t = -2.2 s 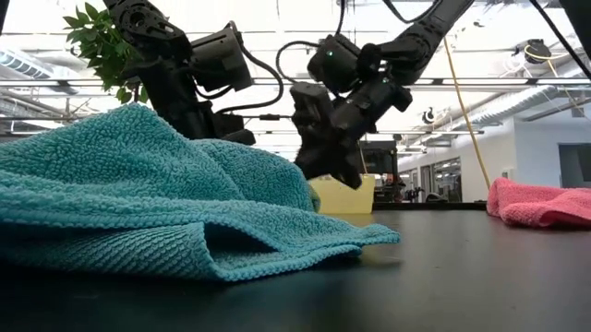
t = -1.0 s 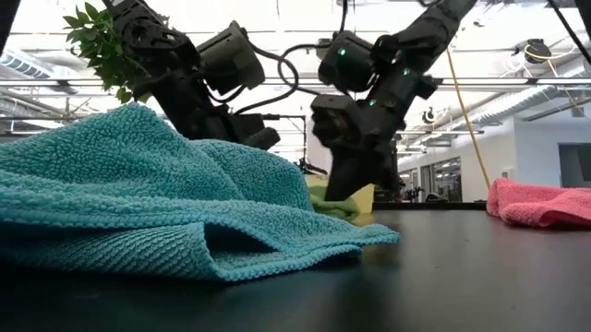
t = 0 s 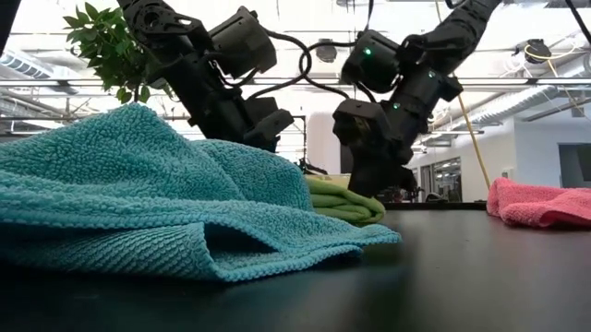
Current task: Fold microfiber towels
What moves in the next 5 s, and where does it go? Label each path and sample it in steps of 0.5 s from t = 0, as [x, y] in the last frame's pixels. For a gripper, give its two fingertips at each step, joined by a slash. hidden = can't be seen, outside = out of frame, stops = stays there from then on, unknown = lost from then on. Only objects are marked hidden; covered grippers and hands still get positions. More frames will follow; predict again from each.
green microfiber towel: [331, 202] [331, 202] [331, 206] [330, 204] [330, 202] [330, 204] [329, 203] [329, 202] [325, 189] [320, 174] [316, 158]
left gripper: [270, 194]/[280, 190] [282, 141]/[298, 131] [251, 181]/[270, 173] [240, 194]/[255, 189] [259, 168]/[280, 160] [261, 184]/[276, 179] [263, 191]/[277, 188] [264, 192]/[277, 188] [263, 171]/[276, 165] [262, 144]/[274, 136] [261, 118]/[273, 106]
right gripper: [345, 197]/[353, 199] [345, 197]/[353, 199] [345, 197]/[353, 199] [339, 187]/[346, 189] [342, 190]/[349, 191] [342, 191]/[349, 193] [365, 171]/[376, 176] [368, 180]/[387, 195] [360, 165]/[376, 180] [350, 143]/[362, 153] [341, 120]/[348, 127]

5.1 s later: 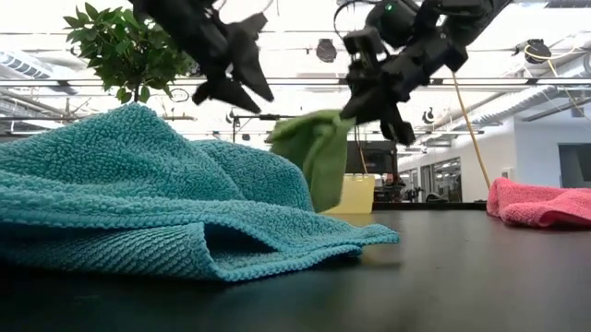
green microfiber towel: [315, 155] [302, 113] [288, 129] [300, 170] [331, 181] [349, 184] [350, 186] [346, 187] stops
yellow plastic bin: [313, 194] [313, 194] [313, 194] [313, 194] [317, 194] [323, 194] stops
left gripper: [260, 113]/[272, 101] [241, 97]/[253, 85] [232, 91]/[245, 79] [231, 91]/[244, 79] [231, 91]/[244, 79] [231, 91]/[244, 79] [231, 91]/[244, 79] [229, 91]/[242, 80] [228, 94]/[241, 84] [242, 102]/[255, 92] [265, 112]/[279, 101]
right gripper: [339, 115]/[345, 122] [321, 79]/[326, 86] [305, 98]/[310, 104] [320, 144]/[326, 149] [354, 163]/[362, 167] [372, 168]/[380, 170] [372, 173]/[380, 175] [356, 174]/[374, 175] [354, 176]/[367, 177] [353, 167]/[363, 169] [353, 152]/[362, 156]

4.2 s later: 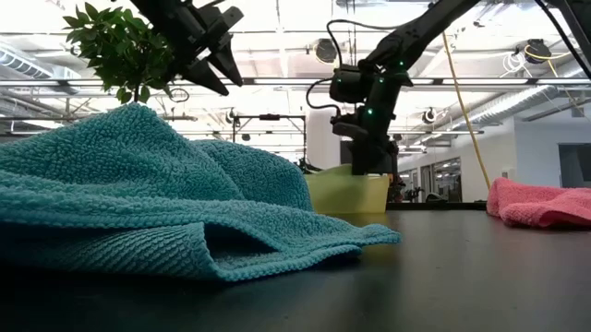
left gripper: [227, 95]/[241, 86] [251, 106]/[265, 95] [275, 117]/[289, 105] [284, 137]/[295, 130] [290, 160]/[296, 158] [286, 168]/[292, 165] [275, 176]/[282, 173] [275, 176]/[281, 173] [270, 176]/[276, 174] [262, 177]/[269, 174] [262, 177]/[269, 174]
right gripper: [353, 176]/[364, 177] [353, 161]/[363, 164] [353, 146]/[361, 150] [351, 140]/[358, 144] [348, 137]/[354, 139] [326, 161]/[331, 164] [316, 178]/[322, 180] [320, 187]/[327, 189] [319, 191]/[327, 193] [316, 191]/[323, 193] [317, 175]/[322, 177]

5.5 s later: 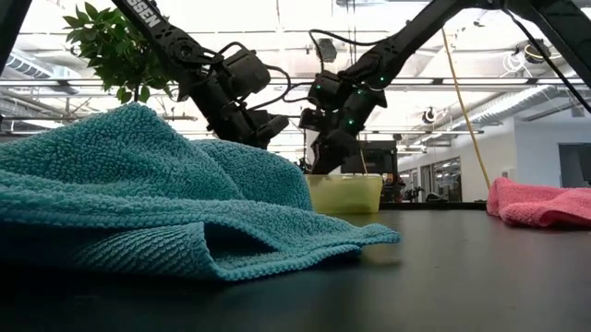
green microfiber towel: [339, 194] [339, 194] [340, 194] [343, 193] [347, 193] [349, 193] [350, 193] [351, 193] stops
yellow plastic bin: [319, 194] [320, 194] [320, 194] [323, 194] [326, 194] [328, 194] stops
left gripper: [262, 177]/[269, 174] [262, 177]/[269, 174] [262, 177]/[269, 174] [263, 177]/[270, 174] [265, 176]/[272, 174] [266, 176]/[272, 173] [265, 161]/[271, 158] [262, 135]/[266, 132] [258, 130]/[263, 127] stops
right gripper: [309, 178]/[316, 180] [315, 195]/[322, 197] [316, 198]/[324, 200] [325, 197]/[333, 199] [340, 195]/[347, 196] [344, 177]/[350, 179] [343, 151]/[347, 152] [343, 160]/[348, 161] [346, 183]/[351, 185] [351, 190]/[358, 191] [339, 185]/[345, 187]

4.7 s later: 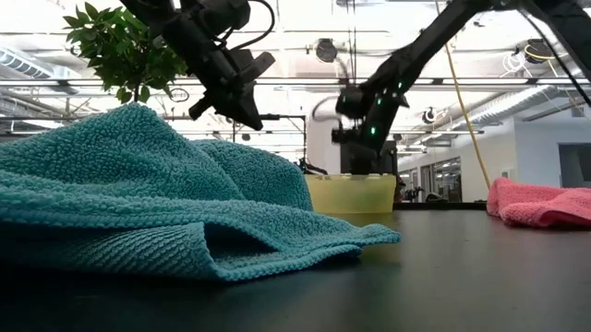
left gripper: [258, 130]/[262, 127] [258, 131]/[262, 127] [254, 134]/[259, 131] [224, 143]/[233, 139] outside outside outside outside [115, 143]/[129, 138] [160, 106]/[171, 102] [234, 45]/[239, 40]
right gripper: [354, 193]/[360, 194] [329, 180]/[335, 182] [328, 180]/[334, 181] [333, 135]/[338, 137] [330, 98]/[335, 101] [327, 89]/[331, 92] [323, 80]/[328, 83] [330, 76]/[335, 78] [339, 73]/[345, 74] [349, 86]/[356, 88] [360, 109]/[368, 113]

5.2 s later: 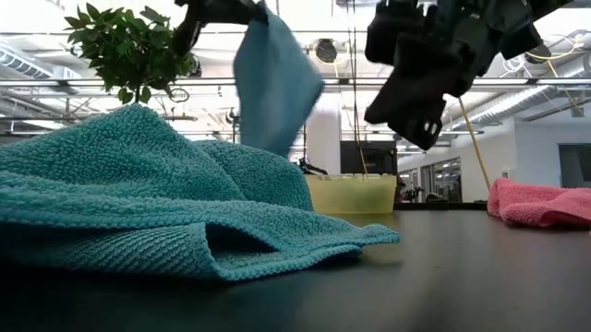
blue microfiber towel: [272, 97] [269, 110] [266, 124] [263, 135] [263, 136] [257, 129] [244, 119] [236, 132] [235, 137] [233, 137] [239, 130]
teal microfiber towel: [157, 203] [157, 204] [158, 204] [158, 205] [158, 204] [158, 204] [159, 205] [162, 210] [337, 216] [551, 199] [562, 198]
pink microfiber towel: [541, 204] [541, 204] [541, 204] [540, 204] [536, 203] [536, 203] [536, 203] [536, 203] [536, 203] [523, 200] [522, 200]
gray microfiber towel: hidden hidden hidden [582, 229] [572, 208] [571, 210] [571, 210] [571, 210] [571, 210] hidden hidden
left gripper: [264, 20]/[267, 16] [261, 25]/[264, 20] [258, 30]/[260, 24] [254, 35]/[257, 28] [252, 39]/[255, 32] [245, 31]/[248, 24] [233, 18]/[235, 11] [229, 30]/[231, 22] [226, 35]/[228, 28] [226, 33]/[228, 26] [235, 14]/[236, 8]
right gripper: [364, 118]/[372, 124] [440, 152]/[450, 157] [516, 187]/[527, 191] [579, 197]/[589, 202] [533, 149]/[540, 152] [406, 129]/[413, 131] [300, 115]/[311, 121] [257, 214]/[277, 221] [406, 221]/[429, 226] [574, 144]/[580, 149] [414, 97]/[419, 102]

